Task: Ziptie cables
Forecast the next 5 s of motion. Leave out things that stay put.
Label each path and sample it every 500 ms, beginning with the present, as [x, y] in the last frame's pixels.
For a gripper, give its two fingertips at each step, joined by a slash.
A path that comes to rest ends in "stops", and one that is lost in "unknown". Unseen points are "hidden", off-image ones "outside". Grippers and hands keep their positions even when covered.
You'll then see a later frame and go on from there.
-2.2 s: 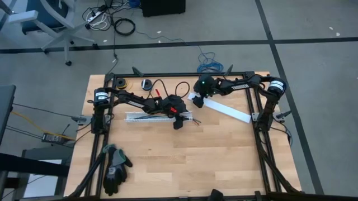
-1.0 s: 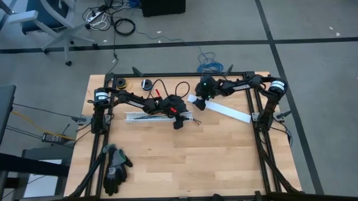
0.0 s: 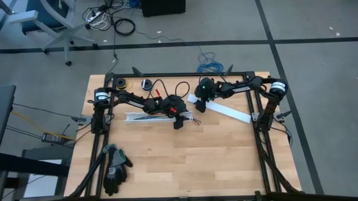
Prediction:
white duct cover strip: [219, 108] [219, 110] [220, 111] [220, 113] [218, 114] [217, 116] stops
robot's left gripper: [188, 112]/[188, 119] [188, 112]/[188, 119] [185, 113]/[185, 120] [183, 113]/[183, 120] stops
robot's right gripper: [196, 107]/[198, 101] [196, 106]/[198, 100] [196, 107]/[198, 101] [194, 107]/[196, 101] [192, 112]/[193, 106] [191, 116]/[191, 109] [192, 118]/[192, 111] [192, 118]/[192, 111] [191, 118]/[191, 110] [190, 114]/[190, 106] [190, 112]/[190, 104]

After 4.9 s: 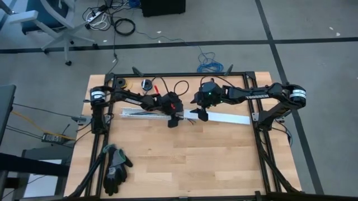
robot's right gripper: [190, 112]/[190, 104] [190, 112]/[191, 104] [191, 111]/[192, 103] [191, 110]/[191, 103] [191, 110]/[191, 103] [192, 111]/[193, 105] [189, 114]/[189, 114] [187, 113]/[187, 113] [183, 114]/[183, 114] [179, 115]/[179, 115] [180, 115]/[180, 115]

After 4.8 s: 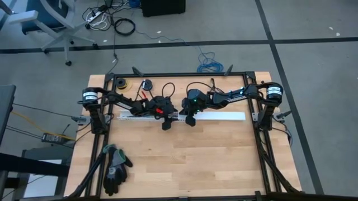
white duct cover strip: [212, 116] [212, 117] [211, 119] [211, 120] [211, 121] [210, 120] [209, 119] [209, 119] [205, 116] stops
slotted cable duct with wires: [152, 116] [150, 116] [148, 116] [147, 116] [146, 116] [145, 117] stops
robot's left gripper: [178, 111]/[179, 119] [177, 111]/[178, 120] [174, 111]/[175, 120] [173, 112]/[173, 120] [173, 111]/[173, 119] [170, 112]/[170, 121] stops
robot's right gripper: [180, 115]/[180, 115] [180, 115]/[180, 115] [180, 115]/[180, 115] [179, 115]/[179, 115] [179, 115]/[179, 115] [179, 115]/[179, 115] [179, 115]/[179, 115] [177, 115]/[177, 115] [170, 117]/[170, 117] stops

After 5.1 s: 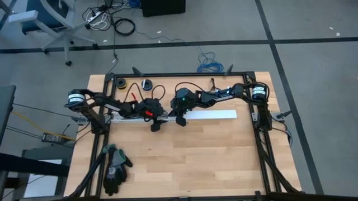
white duct cover strip: [202, 115] [202, 116] [202, 116] [202, 116] [202, 116] [197, 114] [196, 115] [195, 116] stops
robot's left gripper: [167, 112]/[167, 121] [164, 113]/[164, 122] [164, 114]/[164, 121] [164, 113]/[164, 121] [164, 113]/[164, 121] [164, 113]/[164, 120] [164, 113]/[165, 121] [161, 114]/[161, 122] [157, 114]/[158, 122] [155, 117]/[156, 125] [154, 118]/[155, 126]
robot's right gripper: [169, 117]/[169, 117] [169, 117]/[169, 117] [168, 116]/[168, 116] [172, 113]/[172, 113] [180, 114]/[180, 114] [172, 115]/[172, 115] stops

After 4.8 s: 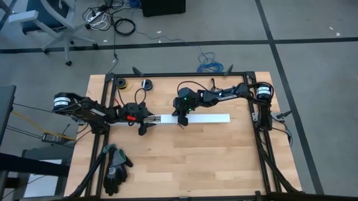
white duct cover strip: [195, 118] [196, 117] [200, 116] [211, 118] [215, 120] [210, 119] stops
slotted cable duct with wires: [143, 120] [143, 120] [147, 120] [159, 118] [164, 118] stops
robot's left gripper: [154, 118]/[155, 126] [155, 118]/[156, 125] [159, 115]/[160, 123] [174, 115]/[173, 123] [178, 114]/[178, 122] [178, 114]/[177, 121] [177, 114]/[177, 123] [169, 115]/[169, 124] [170, 113]/[170, 122] [171, 113]/[171, 122] [172, 115]/[172, 122]
robot's right gripper: [172, 115]/[172, 115] [171, 111]/[171, 111] [188, 108]/[188, 108] [199, 113]/[199, 112] [193, 119]/[193, 119] [186, 118]/[186, 118] stops

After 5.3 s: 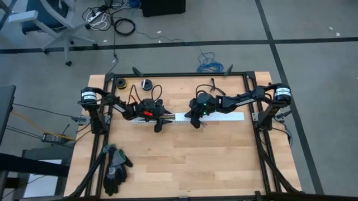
white duct cover strip: [210, 117] [210, 117] [208, 116] [205, 116] [204, 116] [204, 116] [204, 116] [204, 116] [201, 115] stops
robot's right gripper: [185, 116]/[185, 116] [200, 115]/[200, 115] [192, 118]/[192, 118] [189, 117]/[189, 117] [189, 117]/[189, 117] [189, 117]/[189, 117] [189, 117]/[189, 117] [195, 111]/[195, 111] [194, 115]/[194, 115] [190, 115]/[190, 115] [190, 116]/[190, 116]

